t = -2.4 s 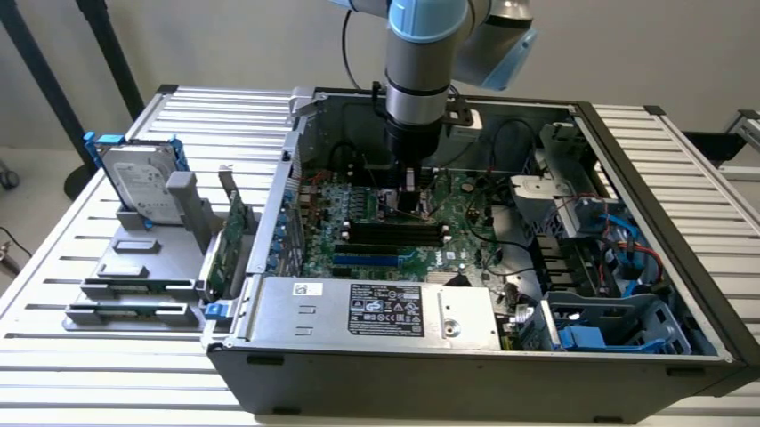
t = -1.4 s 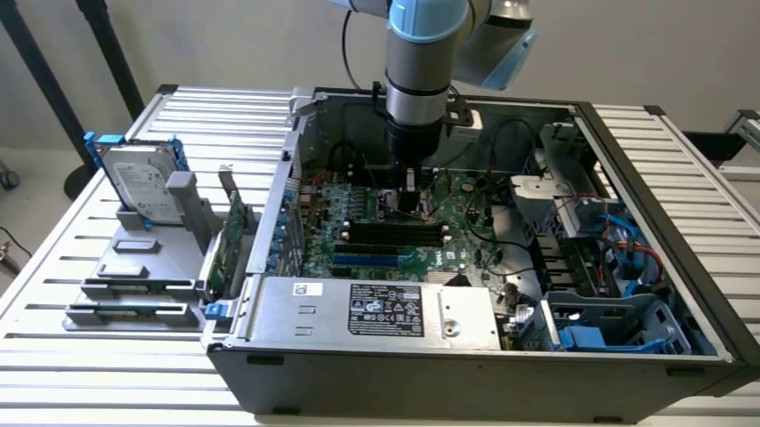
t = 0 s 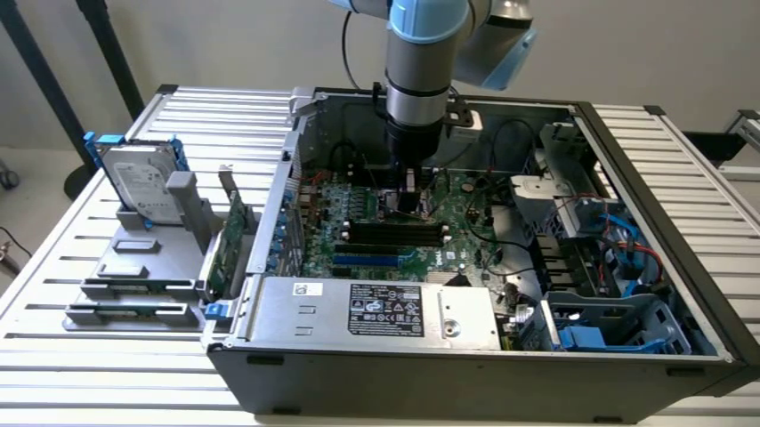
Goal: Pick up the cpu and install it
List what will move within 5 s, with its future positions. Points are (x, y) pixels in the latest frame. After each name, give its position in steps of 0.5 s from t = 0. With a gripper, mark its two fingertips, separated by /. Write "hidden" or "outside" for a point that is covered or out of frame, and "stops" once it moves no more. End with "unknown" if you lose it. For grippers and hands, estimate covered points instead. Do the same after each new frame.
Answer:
gripper: (404, 215)/(402, 195) (404, 216)/(402, 194) (404, 217)/(402, 193) (404, 216)/(402, 192) (404, 214)/(403, 190) (404, 212)/(403, 188) (403, 210)/(401, 186) (398, 205)/(398, 189) (390, 200)/(390, 194) (382, 197)/(382, 196) (374, 196)/(374, 196)

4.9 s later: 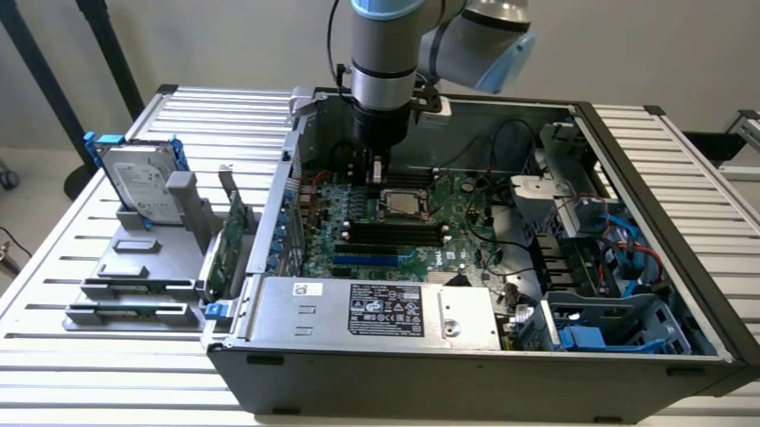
gripper: (375, 196)/(375, 196) (374, 196)/(374, 196) (374, 196)/(374, 196) (374, 196)/(374, 196) (381, 196)/(381, 196) (393, 195)/(393, 194) (406, 192)/(406, 192) (419, 188)/(419, 188) (431, 183)/(431, 183) (444, 178)/(444, 178) (457, 175)/(457, 175)

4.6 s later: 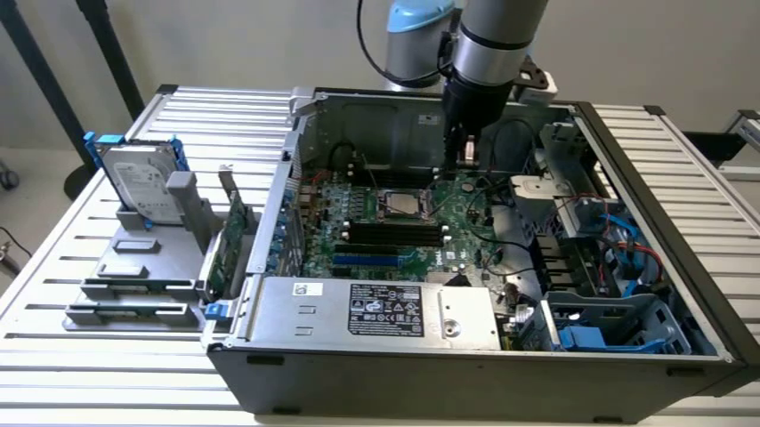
metal CPU socket load plate: (441, 192) (441, 192) (441, 192) (441, 192) (441, 192) (441, 192) (437, 191) (433, 190) (427, 193) (421, 196) (414, 200)
gripper: (447, 178)/(447, 177) (459, 174)/(459, 174) (464, 173)/(463, 173) (465, 175)/(465, 174) (464, 179)/(464, 179) (463, 184)/(463, 183) (460, 185)/(460, 185) (452, 184)/(452, 183) (444, 181)/(444, 181) (437, 179)/(437, 179) (431, 179)/(431, 178)

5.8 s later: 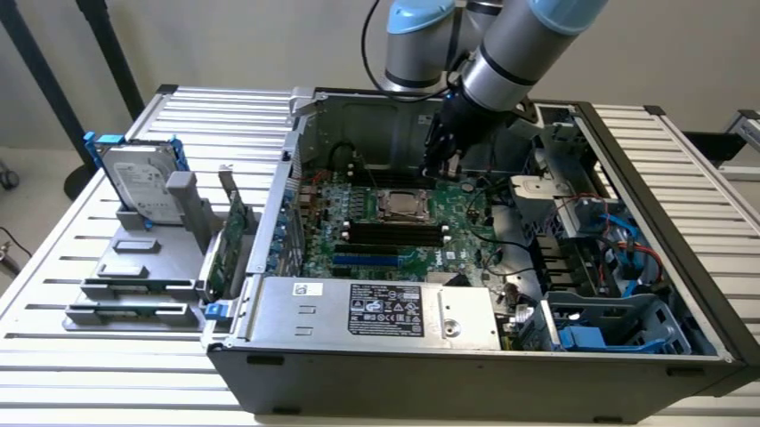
gripper: (421, 179)/(421, 179) (415, 180)/(415, 180) (408, 182)/(408, 181) (396, 183)/(396, 183) (381, 184)/(381, 184) (369, 184)/(369, 184) (361, 184)/(362, 184) stops

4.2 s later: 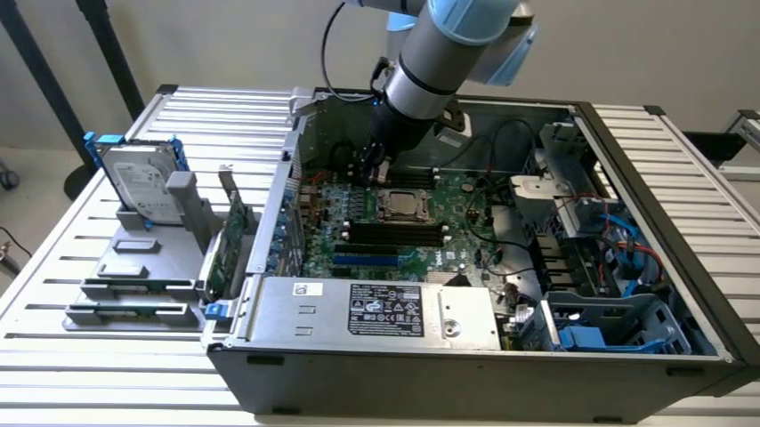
gripper: (362, 184)/(362, 184) (361, 184)/(361, 184) (355, 184)/(355, 183) (354, 182)/(354, 182) (355, 181)/(355, 181) (355, 179)/(355, 179) (353, 177)/(353, 177) (350, 172)/(350, 172) (351, 165)/(351, 165) (352, 161)/(352, 161) (354, 158)/(354, 157)

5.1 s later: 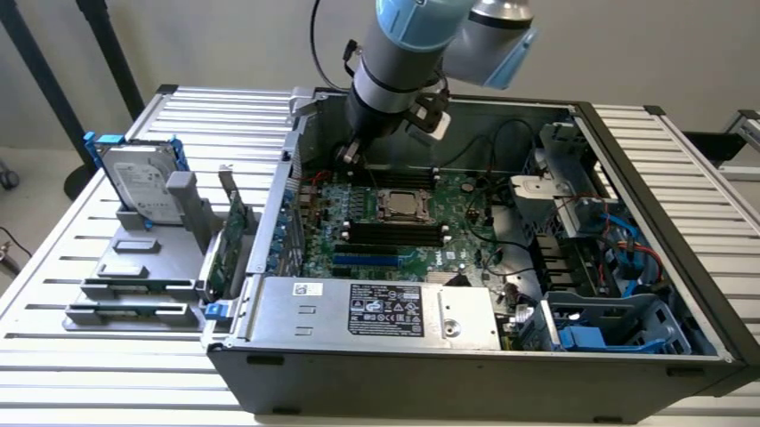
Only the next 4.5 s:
thin metal socket lever: (370, 171) (371, 171) (373, 171) (374, 171) (376, 170) (378, 170) (381, 171) (385, 172) (390, 174) (393, 176)
gripper: (354, 157)/(355, 157) (356, 156)/(356, 156) (358, 156)/(358, 155) (361, 156)/(361, 155) (365, 156)/(365, 155) (369, 156)/(369, 155) (374, 156)/(374, 156) (378, 157)/(378, 156) (378, 159)/(378, 159) (378, 165)/(378, 164)

